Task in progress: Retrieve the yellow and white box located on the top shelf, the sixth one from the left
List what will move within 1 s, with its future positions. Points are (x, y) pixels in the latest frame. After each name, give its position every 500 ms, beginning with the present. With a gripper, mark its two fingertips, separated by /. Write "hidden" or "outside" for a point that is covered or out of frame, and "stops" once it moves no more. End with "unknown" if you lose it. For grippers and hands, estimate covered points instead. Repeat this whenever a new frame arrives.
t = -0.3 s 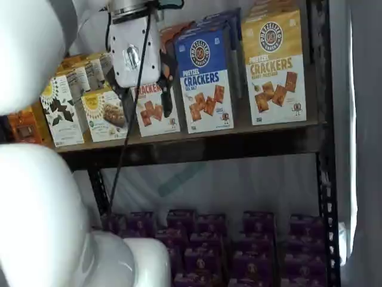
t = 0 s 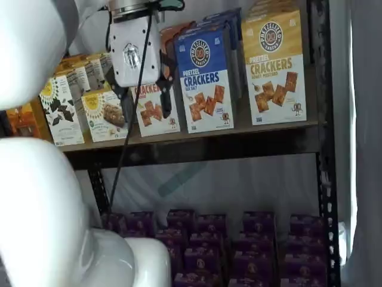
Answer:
black two-finger gripper: (128, 123)/(167, 117) (152, 118)/(188, 108) (172, 108)/(209, 100)

